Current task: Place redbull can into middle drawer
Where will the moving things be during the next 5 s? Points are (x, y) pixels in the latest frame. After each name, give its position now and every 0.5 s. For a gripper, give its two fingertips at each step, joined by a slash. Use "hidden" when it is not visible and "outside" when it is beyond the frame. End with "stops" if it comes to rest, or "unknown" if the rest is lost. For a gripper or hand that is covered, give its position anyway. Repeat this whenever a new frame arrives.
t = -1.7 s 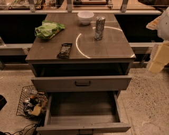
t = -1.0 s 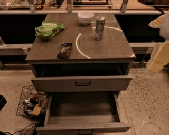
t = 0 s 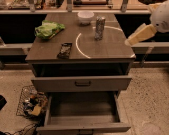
robot gripper with yellow fingers: (126, 43)/(148, 6) (120, 38)/(146, 10) (117, 36)/(144, 12) (113, 36)/(138, 14) (105, 37)/(126, 17) (103, 36)/(123, 18) (101, 35)/(120, 20) (99, 34)/(117, 20) (96, 33)/(114, 20) (93, 32)/(111, 19) (91, 32)/(105, 21)

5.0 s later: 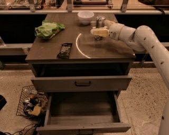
silver Red Bull can: (100, 28) (99, 28) (98, 28) (97, 27) (96, 24) (96, 20) (97, 16) (94, 32) (92, 46) (90, 59) (92, 68)
robot gripper with yellow fingers: (91, 32)/(105, 21) (93, 29)/(102, 23) (92, 28)/(100, 23) (91, 27)/(99, 22) (90, 24)/(97, 19) (90, 21)/(98, 15) (90, 17)/(98, 11) (87, 33)/(95, 26) (84, 49)/(93, 40) (84, 63)/(92, 52) (86, 72)/(93, 60)

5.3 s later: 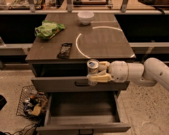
silver Red Bull can: (93, 72) (97, 84) (106, 103) (103, 111) (96, 114) (85, 109) (83, 108) (76, 105) (72, 104) (70, 105) (69, 105)
robot gripper with yellow fingers: (87, 77)/(94, 64) (92, 89)/(98, 76) (100, 109)/(106, 95) (98, 117)/(103, 104) (93, 120)/(96, 108) (81, 114)/(84, 103) (79, 113)/(82, 103) (73, 110)/(76, 100) (69, 109)/(72, 100) (68, 110)/(71, 101) (67, 111)/(70, 102)

